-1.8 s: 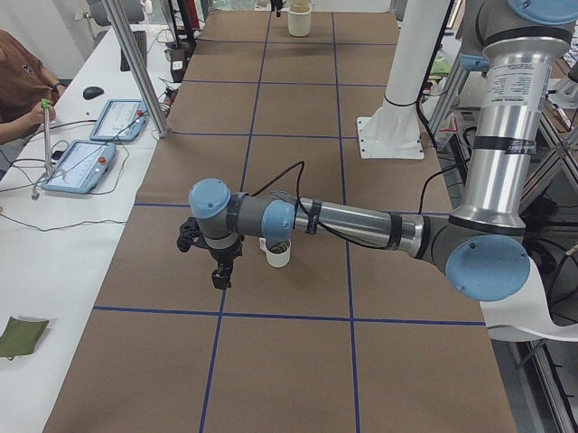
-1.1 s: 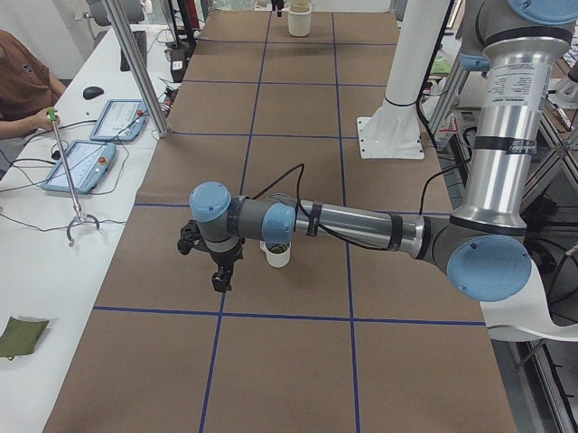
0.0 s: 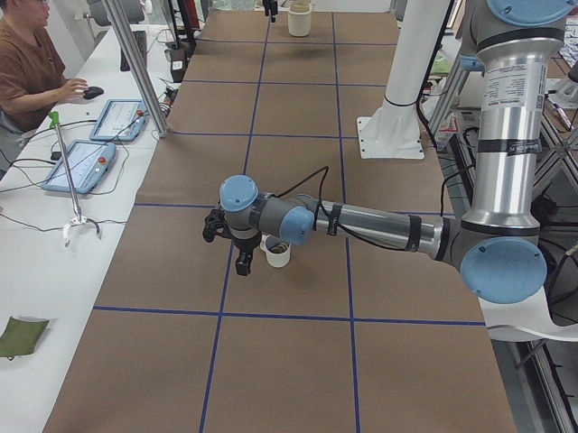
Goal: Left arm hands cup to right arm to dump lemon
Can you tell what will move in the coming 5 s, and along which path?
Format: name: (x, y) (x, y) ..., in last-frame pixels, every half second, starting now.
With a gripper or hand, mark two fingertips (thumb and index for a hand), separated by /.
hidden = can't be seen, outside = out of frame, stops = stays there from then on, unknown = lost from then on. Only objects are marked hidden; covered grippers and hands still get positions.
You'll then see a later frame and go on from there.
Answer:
white mug: (276, 252) (276, 252) (277, 251) (279, 249) (275, 228) (259, 167) (246, 116) (241, 101) (239, 94) (243, 93) (247, 92)
human hand on the left: (82, 91)/(88, 87) (90, 89)/(99, 89) (93, 87)/(103, 90) (93, 87)/(103, 90) (93, 87)/(103, 89) (92, 87)/(102, 89) (92, 87)/(101, 89) (92, 87)/(101, 89) (91, 86)/(100, 89) (88, 83)/(96, 87) (85, 81)/(93, 86)
human hand on the right: (70, 82)/(76, 82) (65, 67)/(66, 72) (80, 54)/(83, 59) (111, 44)/(117, 44) (132, 37)/(141, 35) (134, 38)/(143, 36) (135, 39)/(144, 37) (134, 39)/(143, 37) (124, 44)/(132, 43) (100, 59)/(106, 59) (75, 74)/(79, 76)
robot's left gripper: (247, 271)/(255, 245) (255, 272)/(262, 246) (267, 269)/(274, 245) (274, 264)/(278, 252) (271, 229)/(271, 228) (254, 165)/(254, 164) (251, 121)/(251, 120) (245, 98)/(245, 98) (243, 92)/(243, 91) (244, 89)/(244, 89) (253, 91)/(252, 91)
robot's right gripper: (274, 25)/(268, 19) (274, 26)/(268, 20) (275, 26)/(268, 20) (276, 27)/(269, 22) (275, 28)/(269, 23) (270, 49)/(265, 43) (267, 73)/(263, 67) (271, 85)/(265, 79) (276, 94)/(270, 87) (279, 98)/(273, 92) (279, 99)/(273, 91)

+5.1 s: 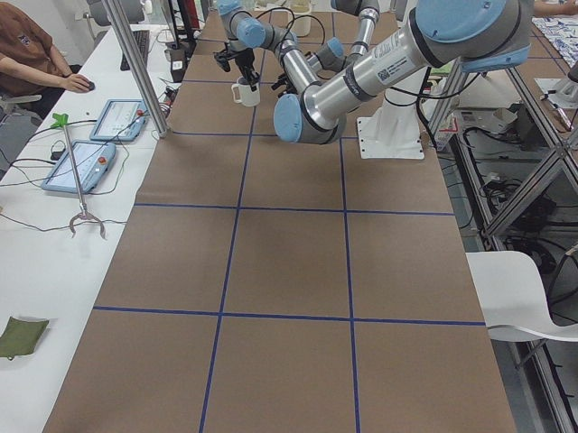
white mug: (247, 92) (252, 92) (257, 92) (259, 91) (262, 91) (265, 90) (266, 89) hidden hidden hidden hidden
human hand on the right: (70, 77)/(75, 78) (70, 77)/(75, 78) (70, 77)/(75, 78) (70, 77)/(75, 78) (70, 77)/(75, 78) (70, 77)/(75, 78) (70, 77)/(75, 78) (79, 68)/(83, 69) (89, 58)/(93, 56) (97, 50)/(101, 47) (97, 50)/(101, 47)
robot's left gripper: (254, 92)/(254, 91) (259, 93)/(258, 92) (263, 92)/(262, 92) (267, 92)/(267, 91) (271, 91)/(270, 91) (273, 89)/(273, 88) (273, 82)/(266, 73) (263, 69)/(254, 55) (257, 70)/(247, 56) (254, 74)/(244, 59) (254, 74)/(244, 60)
robot's right gripper: (279, 99)/(273, 91) (277, 100)/(271, 91) (274, 99)/(269, 89) (273, 99)/(269, 89) (272, 98)/(268, 88) (270, 100)/(266, 90) (270, 101)/(267, 91) (267, 89)/(264, 80) (266, 55)/(266, 50) (273, 21)/(274, 21) (282, 2)/(284, 8)

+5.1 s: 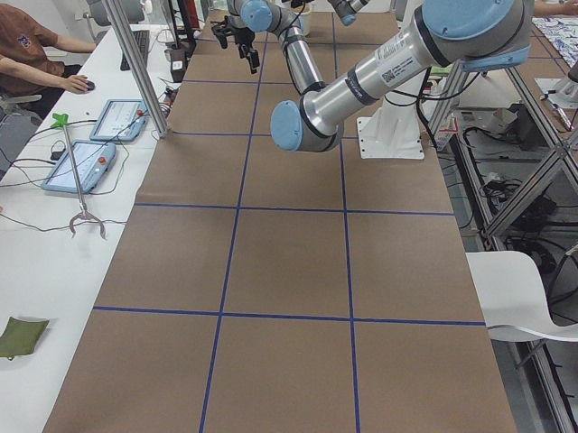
human hand on the right: (97, 50)/(101, 47) (96, 49)/(101, 46) (95, 49)/(99, 46) (92, 53)/(97, 49) (88, 57)/(93, 53) (83, 61)/(89, 57) (79, 64)/(86, 60) (77, 65)/(85, 60) (76, 66)/(84, 60) (78, 64)/(85, 59) (84, 59)/(91, 54)
robot's left gripper: (254, 74)/(244, 60) (254, 72)/(244, 57) (254, 70)/(245, 56) (253, 68)/(243, 53) (252, 67)/(243, 52) (252, 68)/(242, 53) (252, 69)/(243, 54) (249, 74)/(240, 60) (245, 81)/(236, 68) (246, 87)/(238, 74) (257, 88)/(250, 75)
robot's right gripper: outside/(285, 7) outside/(294, 3) outside/(297, 3) outside outside outside outside (257, 5)/(263, 20) (243, 44)/(246, 50) (246, 85)/(248, 81) (256, 100)/(256, 90)

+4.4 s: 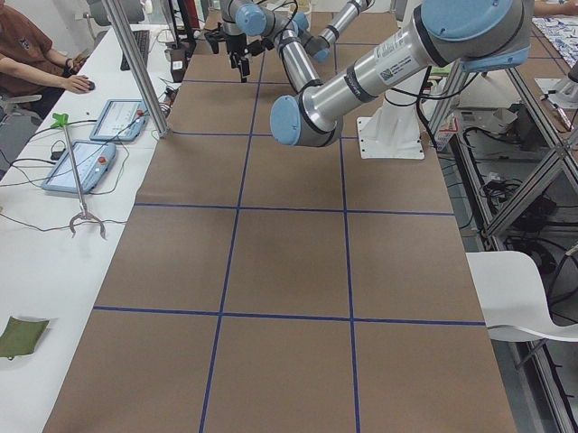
white mug: hidden hidden hidden (257, 90) (257, 90) (255, 87) (254, 90) (259, 113) (263, 135) (268, 163) (272, 194)
human hand on the right: (76, 66)/(84, 60) (83, 60)/(89, 56) (89, 54)/(95, 51) (95, 50)/(99, 47) (94, 50)/(99, 48) (87, 59)/(92, 57) (78, 70)/(82, 70) (78, 71)/(82, 70) (78, 71)/(82, 70) (80, 68)/(84, 67) (84, 63)/(89, 62)
robot's left gripper: (244, 86)/(236, 73) (254, 88)/(247, 75) (264, 91)/(258, 80) (264, 92)/(261, 85) (264, 92)/(261, 87) (263, 88)/(263, 88) (255, 77)/(255, 77) (249, 73)/(249, 72) (263, 123)/(262, 123) (268, 179)/(269, 179) (274, 222)/(274, 221)
robot's right gripper: (244, 77)/(247, 75) (254, 98)/(255, 89) (259, 102)/(260, 91) (259, 102)/(260, 91) (259, 101)/(260, 90) (259, 101)/(260, 90) (262, 104)/(263, 91) (261, 104)/(261, 92) (252, 90)/(251, 80) (244, 66)/(243, 57) (245, 49)/(244, 40)

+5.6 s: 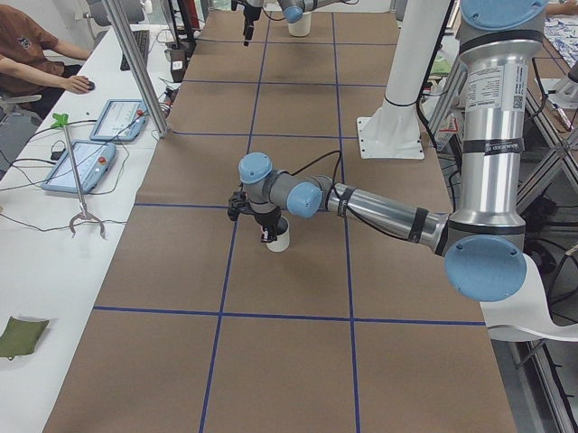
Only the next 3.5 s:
white mug: (277, 235) (276, 241) (274, 247) stops
human hand on the left: (84, 80)/(93, 86) (79, 77)/(87, 80) (74, 75)/(80, 74) (71, 77)/(77, 76) (68, 81)/(74, 81) (66, 84)/(72, 86) stops
human hand on the right: (90, 56)/(94, 54) (84, 62)/(88, 60) (78, 67)/(83, 65) (81, 64)/(86, 62) (88, 57)/(93, 55) (95, 50)/(100, 48) stops
robot's left gripper: (273, 241)/(273, 240) (267, 241)/(268, 235) (245, 237)/(251, 214) (229, 240)/(237, 216) (217, 238)/(224, 213) (216, 234)/(223, 209) (217, 231)/(225, 206) (217, 229)/(224, 205)
robot's right gripper: (247, 48)/(246, 39) (248, 46)/(247, 37) (247, 30)/(246, 22) (251, 17)/(252, 9) (257, 11)/(258, 4) (263, 10)/(262, 3) (266, 10)/(266, 3) (268, 11)/(267, 4)

